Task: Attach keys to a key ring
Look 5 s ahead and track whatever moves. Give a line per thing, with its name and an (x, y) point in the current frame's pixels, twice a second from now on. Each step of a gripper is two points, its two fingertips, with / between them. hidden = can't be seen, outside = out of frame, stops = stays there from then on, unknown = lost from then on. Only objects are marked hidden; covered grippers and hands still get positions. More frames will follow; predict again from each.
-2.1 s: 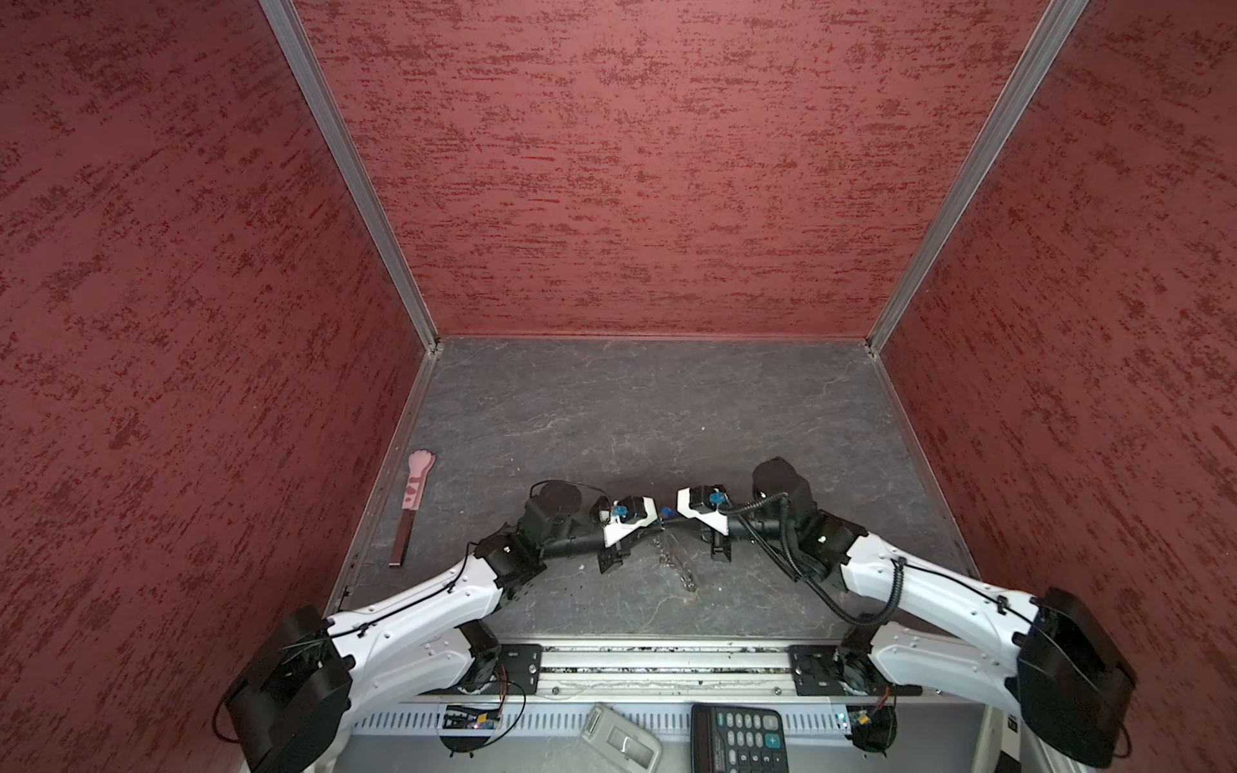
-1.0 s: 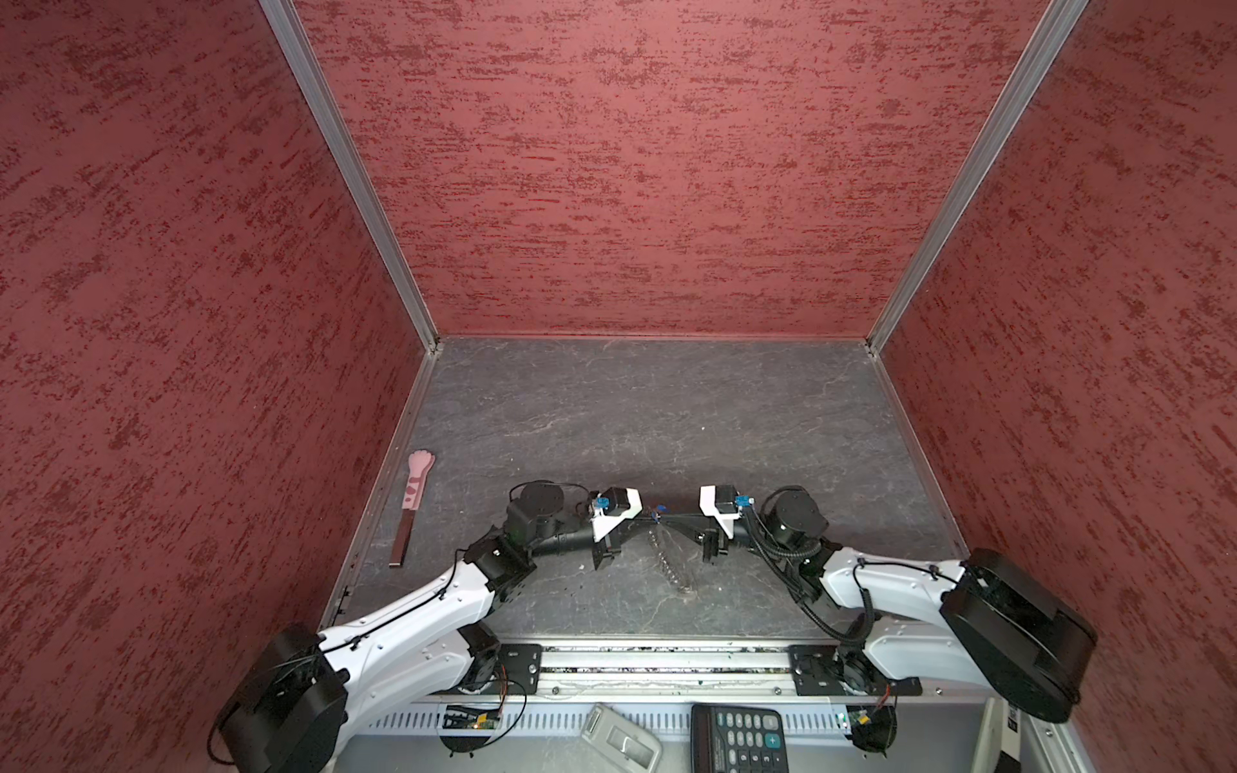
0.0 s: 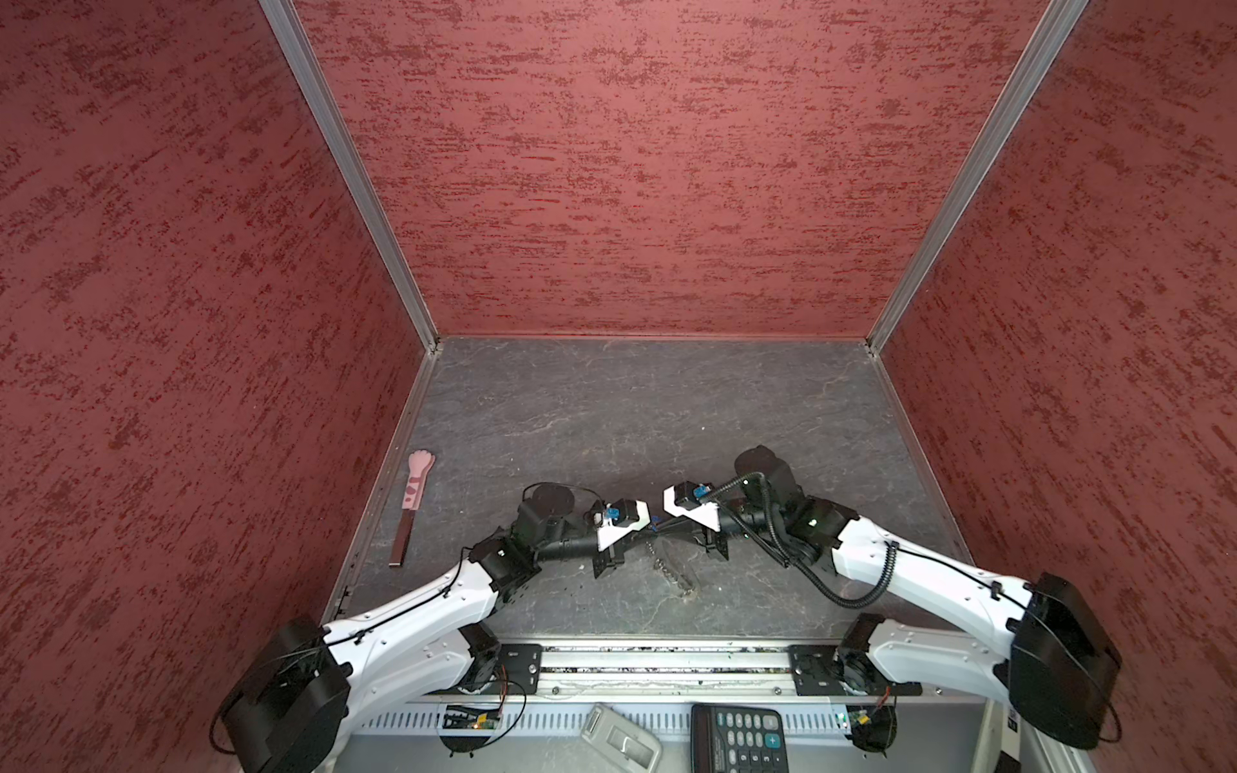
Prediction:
metal oval key ring holder: (669, 560) (669, 558) (672, 554) (669, 553) (673, 553) (678, 553) (682, 564) (685, 584) (688, 587) (690, 580) (692, 577)
blue-headed key: hidden (659, 516) (669, 508) (674, 511) (665, 516) (654, 520) (642, 531) (631, 546) (634, 545) (646, 533) (653, 527)
robot's left gripper: (657, 534)/(657, 534) (657, 530)/(658, 537) (656, 520)/(658, 530) (651, 511)/(654, 523) (651, 454)/(661, 464) (634, 479)/(648, 485) (578, 483)/(595, 483) (590, 487)/(607, 487) (588, 486)/(606, 486) (609, 491)/(627, 495) (628, 501)/(647, 504)
robot's right gripper: (657, 533)/(657, 529) (658, 529)/(658, 529) (664, 522)/(664, 522) (669, 521)/(669, 521) (670, 534)/(670, 534) (660, 521)/(660, 521) (645, 565)/(645, 564) (651, 572)/(651, 572) (647, 557)/(647, 557) (655, 553)/(655, 553) (656, 544)/(656, 544)

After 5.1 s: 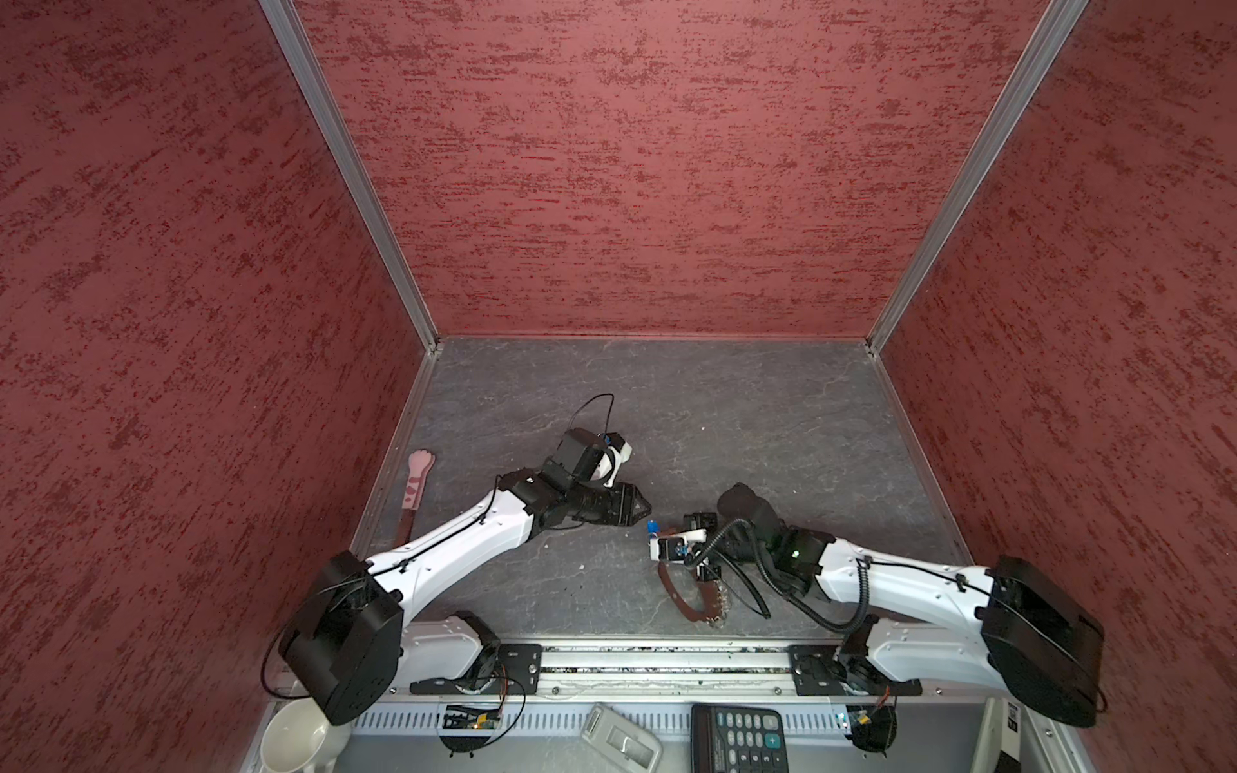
metal oval key ring holder: (692, 578) (692, 577) (692, 576) (690, 568) (688, 564) (685, 557) (680, 543) (674, 540) stops
robot's left gripper: (630, 509)/(650, 510) (641, 525)/(657, 524) (650, 526)/(653, 525) (644, 514)/(644, 514) (625, 513)/(625, 513) (603, 500)/(615, 498) (652, 487)/(659, 496) (663, 508)/(666, 519) (664, 521)/(664, 521) (664, 516)/(665, 520) (659, 505)/(662, 521)
robot's right gripper: (656, 545)/(656, 545) (654, 545)/(654, 545) (654, 544)/(654, 544) (656, 538)/(656, 538) (660, 533)/(660, 532) (662, 526)/(662, 526) (672, 511)/(672, 510) stops

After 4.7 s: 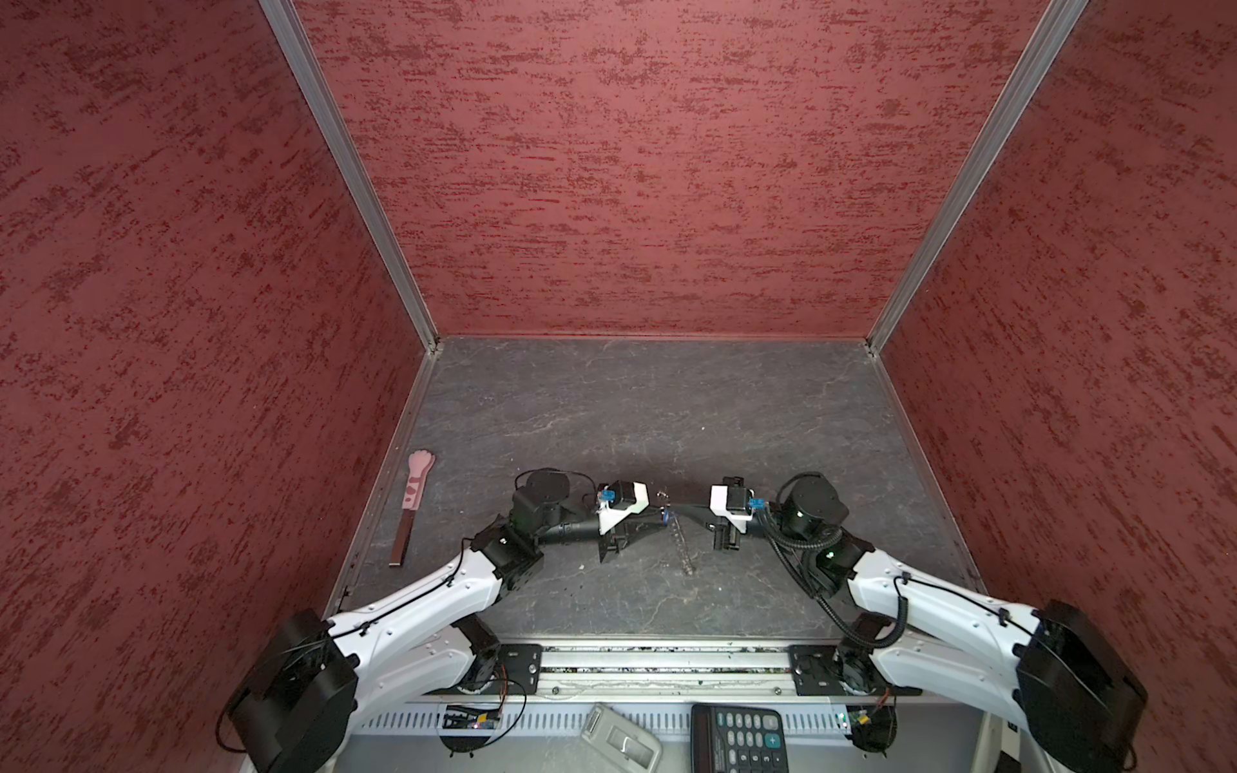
metal oval key ring holder: (678, 535) (659, 543) (663, 543) (662, 541) (655, 546) (653, 549) (653, 549) (658, 547) (661, 542) (666, 536) (668, 519)

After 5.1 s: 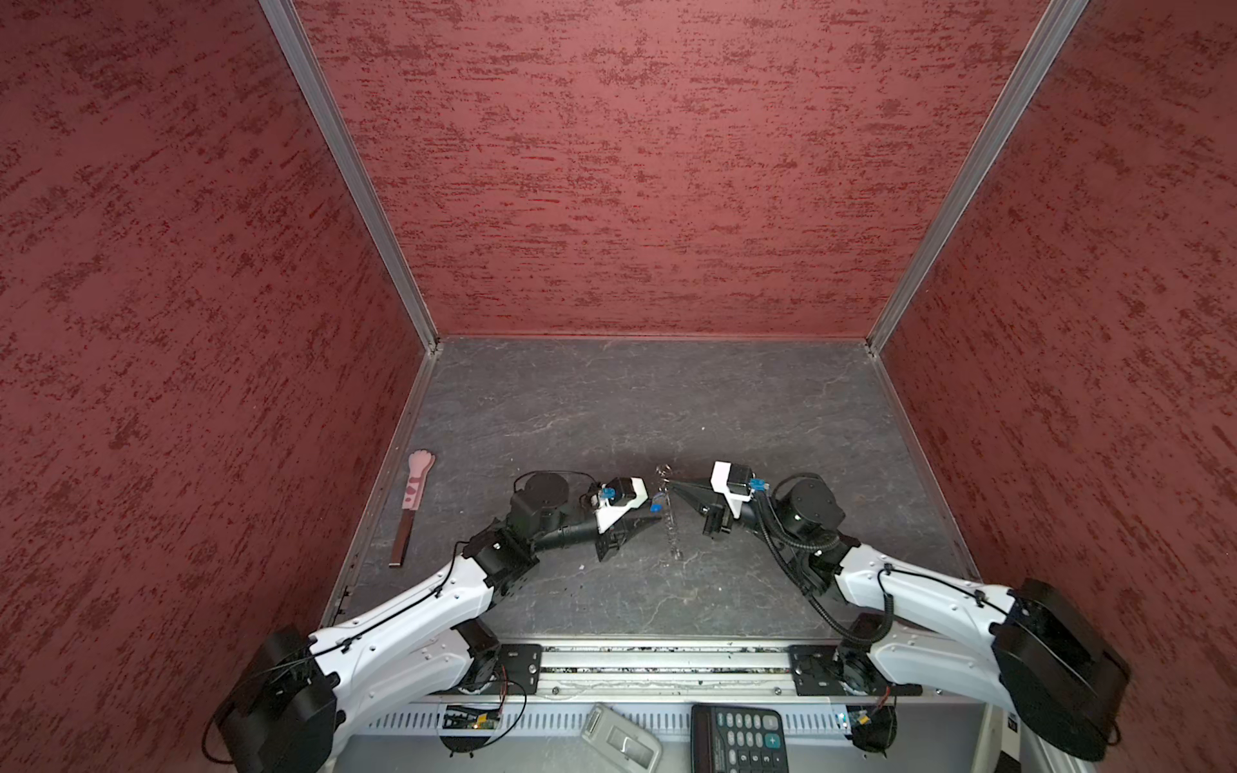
metal oval key ring holder: (669, 516) (664, 501) (655, 502) (653, 506) (651, 492) (627, 458) (628, 441) (642, 426) (661, 433) (675, 468) (674, 470)
robot's left gripper: (655, 504)/(660, 518) (639, 494)/(652, 510) (647, 505)/(664, 520) (644, 505)/(654, 512) (650, 507)/(650, 507) (627, 478)/(627, 478) (609, 445)/(609, 445) (623, 417)/(623, 417) (642, 427)/(642, 427) (651, 474)/(654, 470) (625, 474)/(644, 463)
robot's right gripper: (667, 480)/(667, 480) (664, 476)/(665, 476) (659, 474)/(659, 474) (657, 474)/(657, 474) (661, 468)/(661, 468) (704, 458)/(728, 438) (727, 467)/(757, 451) (728, 469)/(759, 454) (733, 469)/(765, 454) (730, 472)/(761, 456) (741, 460)/(777, 447)

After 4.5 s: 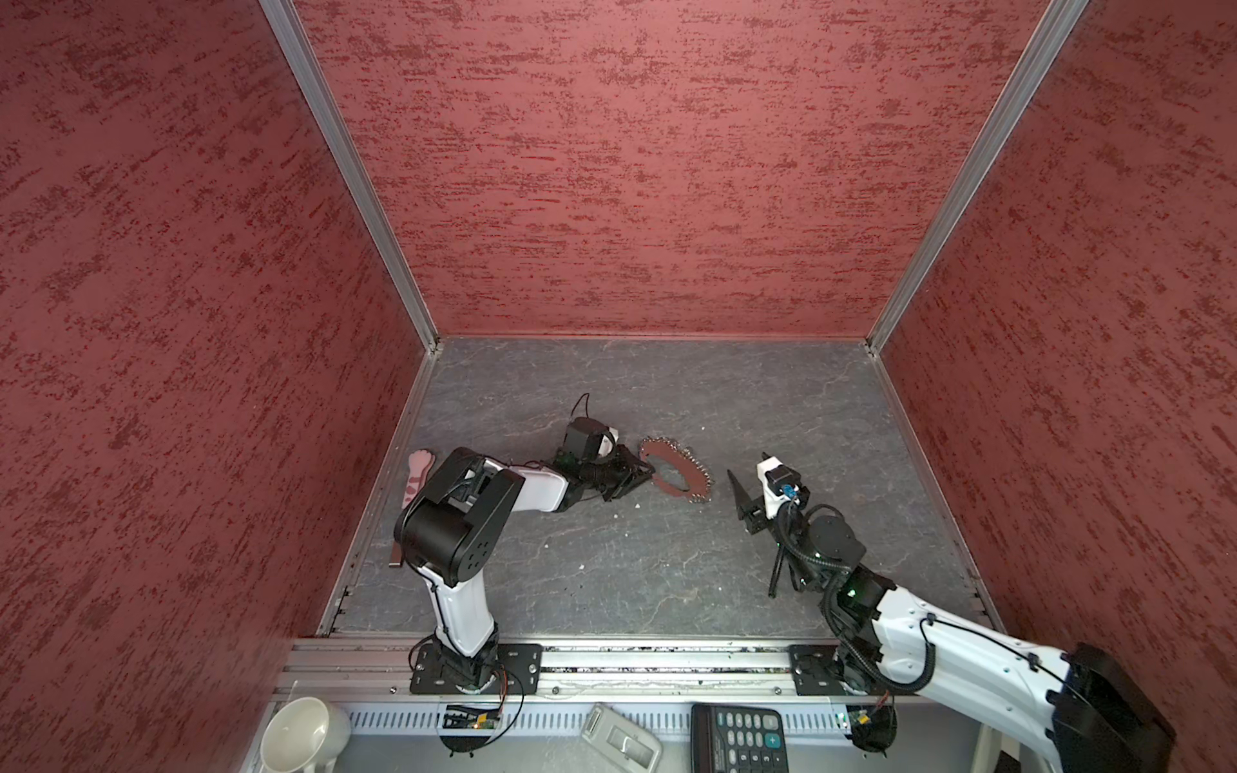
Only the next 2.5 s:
robot's left gripper: (651, 474)/(654, 470) (625, 474)/(644, 463) (519, 441)/(567, 437) (484, 436)/(530, 434) stops
robot's right gripper: (730, 472)/(761, 456) (741, 460)/(777, 447) (787, 432)/(833, 432) (803, 437)/(846, 440) (810, 431)/(858, 437) (814, 429)/(861, 437)

